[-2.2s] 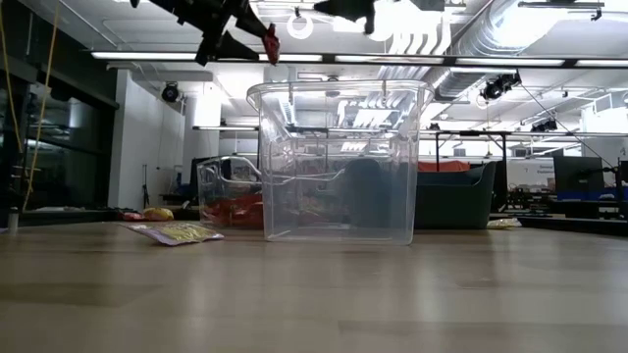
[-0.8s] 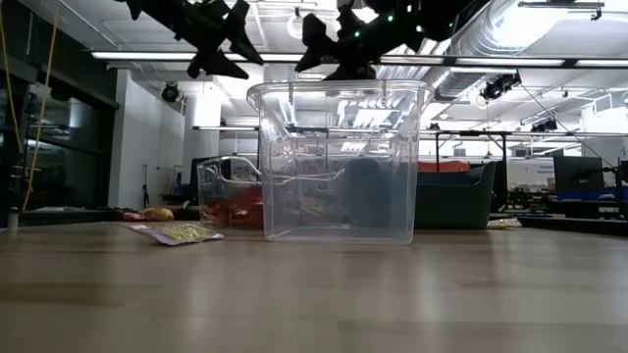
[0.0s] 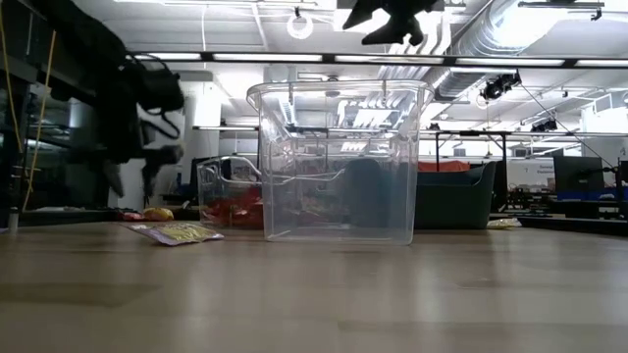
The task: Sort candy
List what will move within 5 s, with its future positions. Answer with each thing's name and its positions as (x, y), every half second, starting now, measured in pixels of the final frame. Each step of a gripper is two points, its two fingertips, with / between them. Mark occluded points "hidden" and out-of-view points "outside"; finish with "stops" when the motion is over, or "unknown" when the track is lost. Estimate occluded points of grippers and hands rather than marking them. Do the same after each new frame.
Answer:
red candy packet: (132, 216) (132, 216) (132, 216) (134, 217) (163, 199) (129, 216) (118, 222) (116, 222) (127, 201) (186, 92) (238, 12)
golden yellow candy packet: (158, 214) (158, 214) (159, 214) (161, 215) (198, 215) (207, 215) stops
robot's left gripper: (126, 194)/(152, 194) (110, 203)/(138, 201) (120, 219)/(145, 214) (128, 218)/(128, 218) (156, 185)/(156, 185) (176, 73)/(176, 73) (161, 114)/(166, 112) (131, 195)/(154, 195) (121, 222)/(144, 226) (176, 126)/(176, 126) outside
robot's right gripper: (344, 27)/(363, 41) (346, 38)/(365, 51) (345, 39)/(363, 53) (343, 40)/(362, 55) (343, 39)/(361, 55) (343, 39)/(361, 55) (342, 38)/(360, 54) (344, 47)/(362, 64) (344, 47)/(362, 64) (344, 46)/(362, 64) (328, 1)/(340, 27)

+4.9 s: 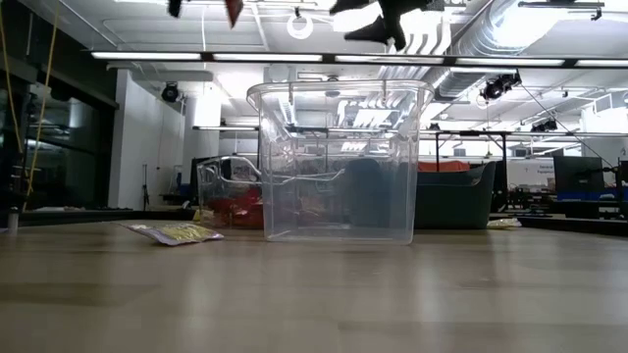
red candy packet: (234, 5) (257, 43) (257, 107) (243, 189) (240, 206) stops
robot's left gripper: outside (269, 46)/(269, 46) (264, 57)/(267, 52) (262, 18)/(267, 3) (250, 76)/(250, 61) (239, 168)/(239, 168) (244, 173)/(244, 173) (204, 136)/(204, 136) (193, 184)/(200, 180) (190, 207)/(211, 195) (203, 212)/(223, 199)
robot's right gripper: (332, 15)/(346, 38) outside/(334, 18) outside/(334, 18) outside/(343, 11) (377, 21)/(385, 46) (382, 37)/(392, 58) (381, 36)/(392, 57) (381, 39)/(394, 59) (377, 35)/(391, 55) (375, 41)/(388, 61) (373, 42)/(387, 63)

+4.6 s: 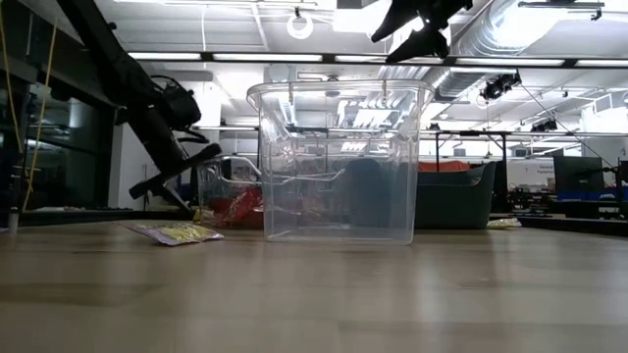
golden yellow candy packet: (207, 215) (210, 214) (211, 214) (225, 162) (242, 98) (259, 33) (309, 17) (351, 14) (349, 63) (352, 176) (353, 222)
robot's left gripper: (193, 209)/(214, 196) (207, 211)/(227, 197) (200, 222)/(222, 210) (207, 218)/(209, 217) (203, 140)/(203, 140) (245, 31)/(245, 31) (299, 17)/(299, 17) (339, 16)/(339, 16) (346, 48)/(347, 48) (307, 33)/(314, 29) (241, 23)/(248, 7)
robot's right gripper: (374, 42)/(388, 62) (373, 42)/(387, 63) (373, 42)/(387, 63) (373, 42)/(387, 63) (373, 42)/(387, 63) (360, 12)/(370, 41) outside outside outside outside outside/(390, 23)

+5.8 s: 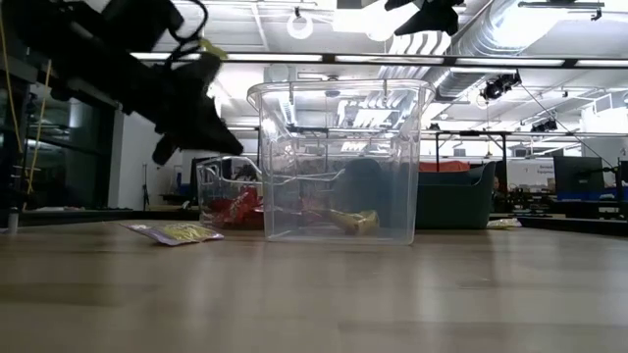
large clear plastic bin: (339, 162) (339, 162) (339, 162) (339, 162) (339, 162) (345, 162) (353, 161) (360, 161) stops
robot's left gripper: (243, 153)/(243, 153) (240, 184)/(240, 184) (241, 176)/(241, 176) (224, 85)/(224, 85) (234, 139)/(234, 139) (268, 156)/(268, 156) (288, 147)/(288, 147) (254, 140)/(254, 140) (217, 84)/(217, 84) stops
robot's right gripper: (387, 11)/(396, 34) (387, 11)/(396, 34) (388, 12)/(397, 36) (437, 96)/(448, 114) (432, 155)/(434, 157) (408, 153)/(408, 153) (391, 149)/(391, 149) (416, 132)/(416, 132) (455, 106)/(455, 106) (463, 138)/(480, 148) (477, 125)/(497, 139)

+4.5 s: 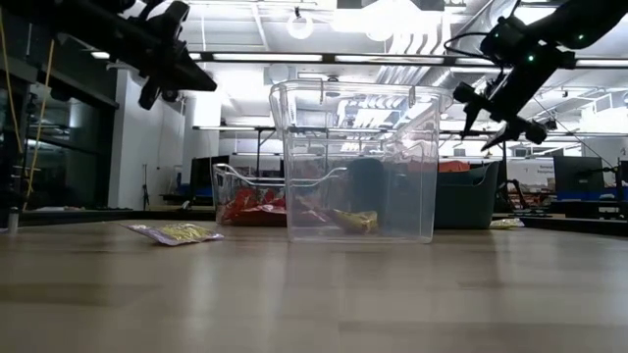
pale yellow candy packet: (506, 224) (506, 224) (506, 224) (506, 224) (506, 224) (506, 224) (503, 224) (504, 222) (531, 205) (494, 122) hidden
robot's right gripper: (463, 138)/(480, 148) (477, 125)/(497, 139) (539, 125)/(563, 141) (514, 186)/(527, 206) (514, 199)/(530, 218) (508, 211)/(525, 230) (521, 226)/(522, 228) (515, 212)/(515, 212) (542, 185)/(542, 185) (494, 94)/(494, 94) (405, 23)/(405, 23)

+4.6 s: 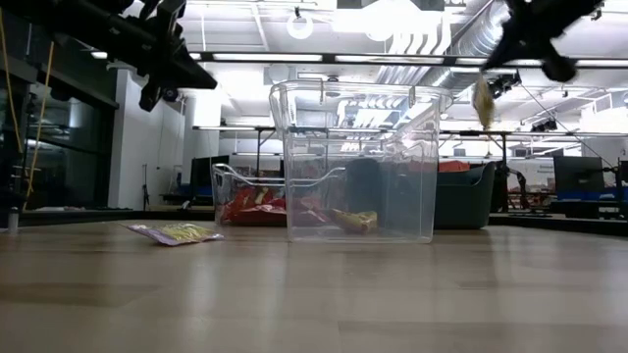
pale yellow candy packet: (483, 102) hidden hidden (357, 0) (358, 14) (353, 82) (347, 149) (339, 217) stops
robot's left gripper: (216, 87)/(216, 87) (216, 87)/(216, 87) outside outside outside outside outside outside outside (249, 3)/(249, 3) (250, 13)/(250, 13)
robot's right gripper: (482, 76)/(482, 76) (389, 0)/(389, 0) outside outside outside (355, 57)/(355, 57) (354, 97)/(354, 97) (344, 111)/(343, 116) (357, 71)/(355, 87) (479, 51)/(465, 73) outside

